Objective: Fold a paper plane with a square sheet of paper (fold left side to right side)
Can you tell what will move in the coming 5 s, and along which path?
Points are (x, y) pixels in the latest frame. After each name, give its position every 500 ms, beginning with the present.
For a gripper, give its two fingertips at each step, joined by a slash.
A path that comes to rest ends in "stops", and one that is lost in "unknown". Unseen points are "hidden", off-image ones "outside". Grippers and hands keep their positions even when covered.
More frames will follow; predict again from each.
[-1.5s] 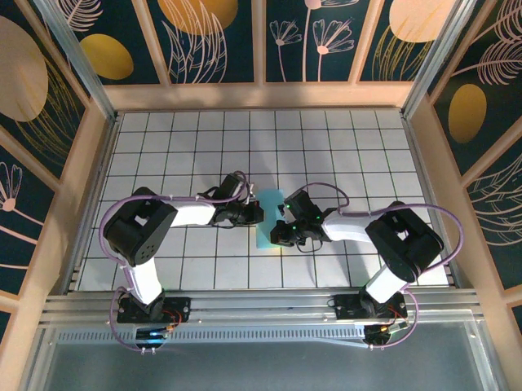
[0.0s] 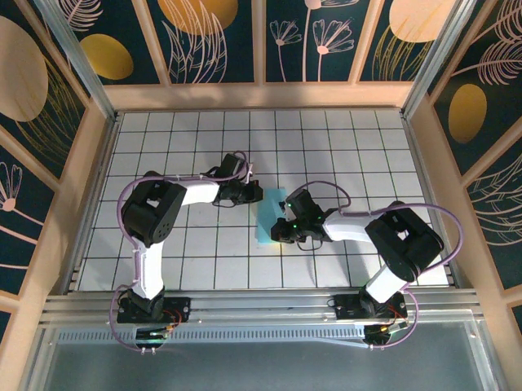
robot's left gripper: (260, 196)/(261, 196) (256, 185)/(257, 185) (246, 185)/(246, 184) (257, 214)/(257, 214) (261, 216)/(261, 216) stops
robot's right gripper: (273, 238)/(273, 238) (273, 237)/(273, 237) (272, 238)/(272, 238) (272, 238)/(272, 238) (272, 238)/(272, 238) (271, 237)/(273, 238) (284, 235)/(292, 238) (283, 238)/(289, 241) (281, 235)/(287, 238) (280, 225)/(285, 229) (281, 217)/(285, 220)

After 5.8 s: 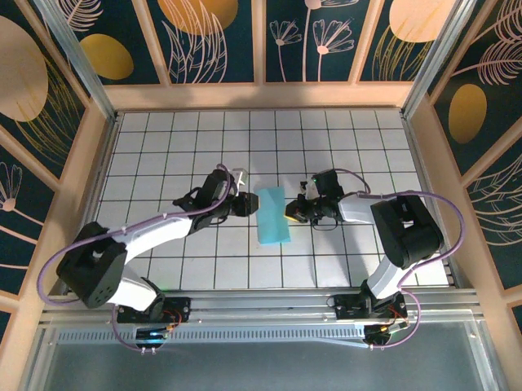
robot's left gripper: (250, 201)/(257, 201) (271, 225)/(284, 234) (278, 228)/(292, 241) (285, 232)/(285, 232) (285, 233)/(286, 233) (279, 228)/(280, 228) (278, 227)/(278, 227) (276, 227)/(276, 227) (271, 224)/(271, 224) (265, 225)/(265, 225) (263, 223)/(263, 223)
robot's right gripper: (284, 215)/(284, 215) (285, 216)/(285, 216) (285, 216)/(285, 216) (285, 216)/(285, 216) (294, 191)/(301, 195) (304, 221)/(304, 221) (283, 243)/(283, 243) stops

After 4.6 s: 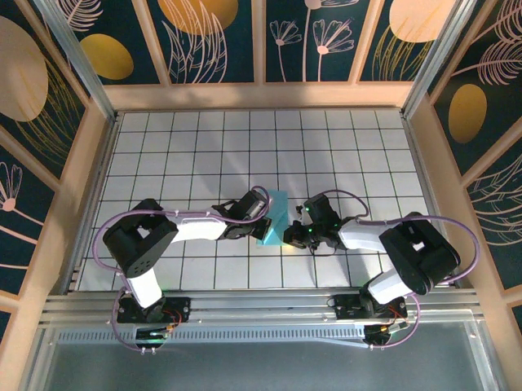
robot's right gripper: (284, 241)/(284, 241) (284, 241)/(284, 241) (284, 241)/(284, 241) (284, 241)/(284, 241) (284, 241)/(284, 241) (284, 240)/(284, 240) (284, 240)/(284, 240) (284, 240)/(284, 240) (284, 240)/(284, 240) (285, 236)/(285, 237) (282, 224)/(282, 224)

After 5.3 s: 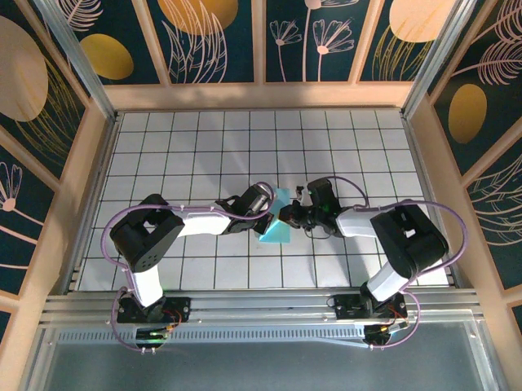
robot's left gripper: (266, 218)/(266, 219) (266, 218)/(266, 219) (266, 218)/(266, 218) (266, 218)/(266, 218) (262, 200)/(269, 203) (267, 225)/(268, 225) (268, 235)/(269, 235) stops

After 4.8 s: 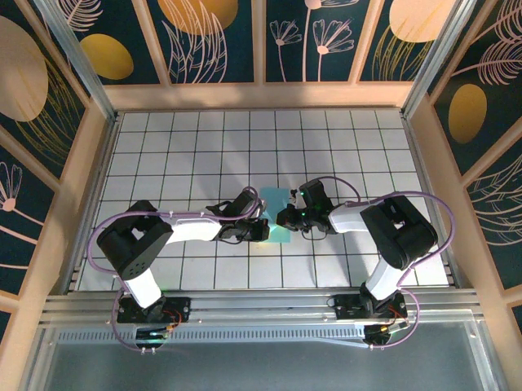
robot's right gripper: (277, 223)/(277, 223) (276, 222)/(276, 222) (275, 211)/(276, 211) (272, 224)/(272, 224) (271, 224)/(272, 224) (274, 224)/(274, 224) (283, 217)/(283, 217) (294, 209)/(294, 210) (286, 210)/(286, 210) (281, 217)/(282, 217) (282, 217)/(282, 217)

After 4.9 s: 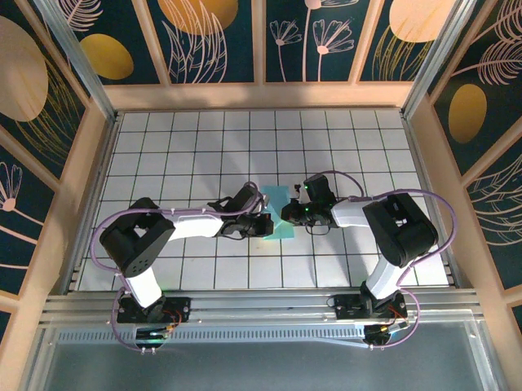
robot's left gripper: (271, 230)/(271, 230) (277, 225)/(277, 225) (277, 226)/(278, 226) (278, 224)/(279, 224) (277, 225)/(278, 225) (272, 230)/(272, 230) (269, 233)/(269, 233) (266, 236)/(266, 236) (266, 238)/(266, 238) (260, 238)/(260, 238) (252, 213)/(259, 212)
robot's right gripper: (282, 217)/(282, 217) (281, 217)/(282, 217) (281, 217)/(281, 217) (282, 216)/(282, 216) (281, 216)/(281, 216) (281, 216)/(281, 216) (281, 216)/(281, 216) (281, 216)/(281, 216) (281, 216)/(281, 216) (280, 215)/(281, 215) (287, 192)/(297, 195)

